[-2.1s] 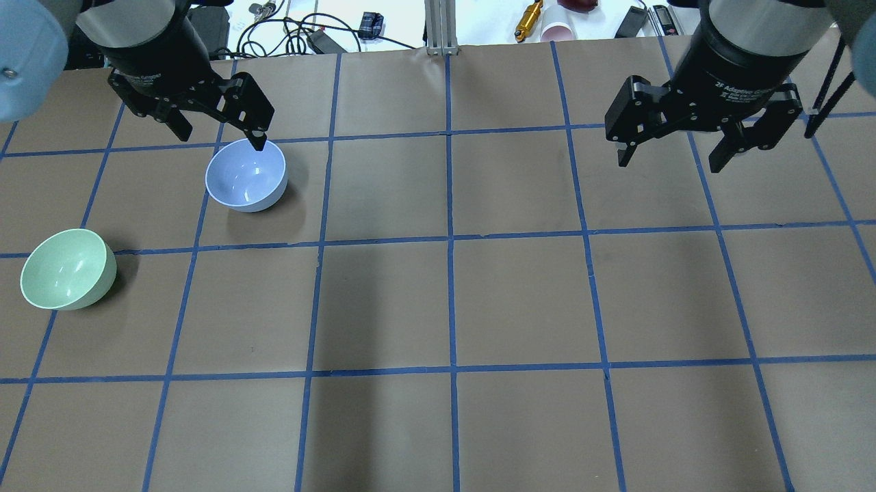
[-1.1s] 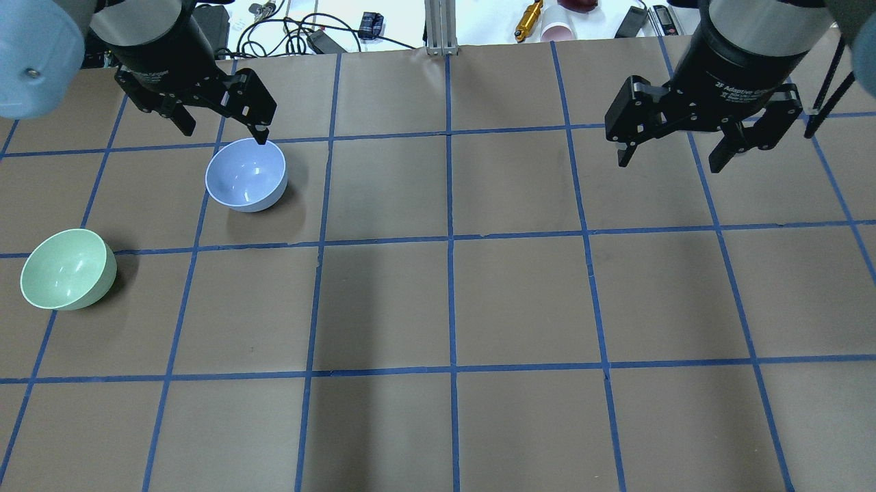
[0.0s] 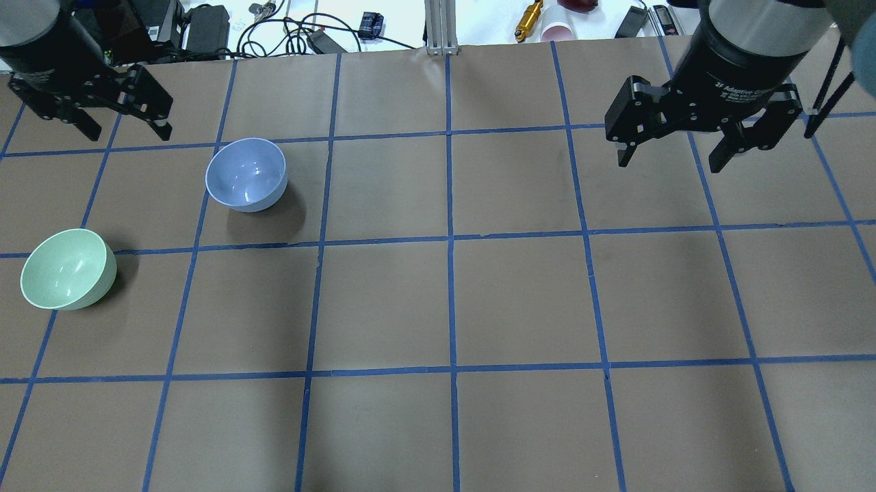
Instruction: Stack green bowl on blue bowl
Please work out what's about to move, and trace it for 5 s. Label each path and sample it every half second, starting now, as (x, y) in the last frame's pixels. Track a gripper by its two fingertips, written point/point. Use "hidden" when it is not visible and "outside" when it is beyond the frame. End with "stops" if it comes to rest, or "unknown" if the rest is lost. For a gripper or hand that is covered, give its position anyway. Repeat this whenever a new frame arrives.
robot's left gripper: (100, 136)/(164, 134) (20, 174)/(78, 170) outside/(22, 213) outside/(22, 240) (4, 255)/(44, 253) (13, 264)/(52, 262) (20, 273)/(60, 271) (28, 279)/(67, 277) (30, 282)/(68, 280) (32, 284)/(69, 282) (37, 284)/(67, 283)

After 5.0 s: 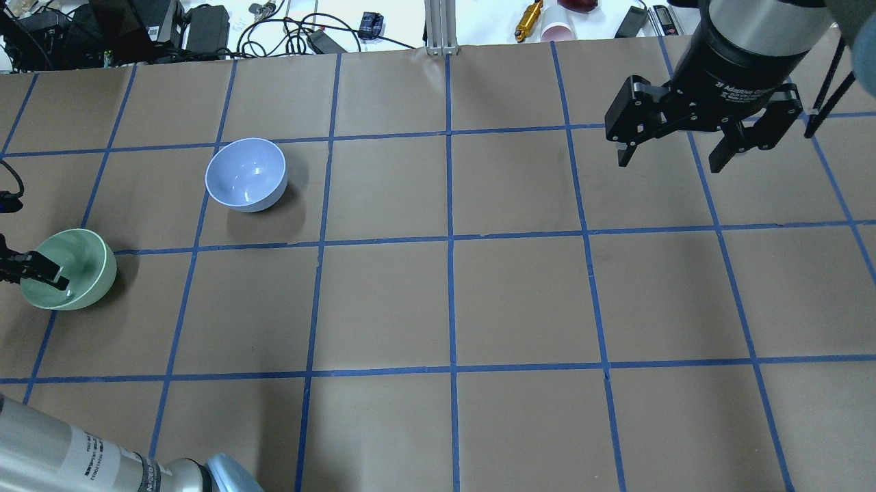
green bowl: (68, 269) (67, 275) (67, 275) (65, 272) (70, 253) (94, 210) (163, 157) (211, 126) (223, 122) (222, 132) (219, 148)
robot's left gripper: (38, 284)/(66, 283) (53, 284)/(58, 284) (54, 284)/(58, 284) (51, 282)/(55, 282) (38, 272)/(41, 272) (58, 231)/(62, 230) (138, 172)/(142, 171) (188, 146)/(192, 145) (192, 133)/(196, 132) (190, 147)/(194, 147) (188, 160)/(191, 159)

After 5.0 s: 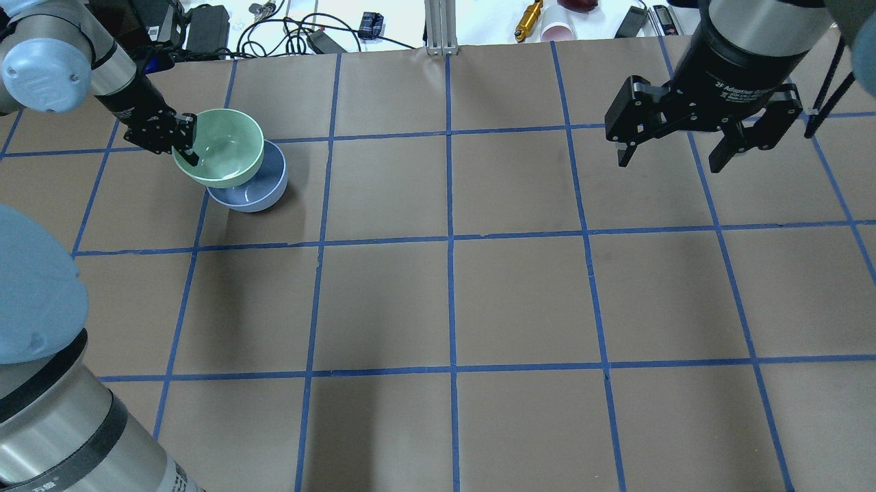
green bowl: (219, 149) (221, 150) (223, 152) (224, 157) (229, 160) (235, 164) stops
robot's left gripper: (188, 160)/(192, 159) (191, 162)/(195, 161) (193, 164)/(196, 164) (194, 169)/(198, 168) (179, 165)/(202, 160) (154, 153)/(199, 145) (166, 132)/(218, 122) (194, 114)/(251, 110) (215, 111)/(275, 108) (220, 116)/(281, 113) (221, 116)/(282, 113)

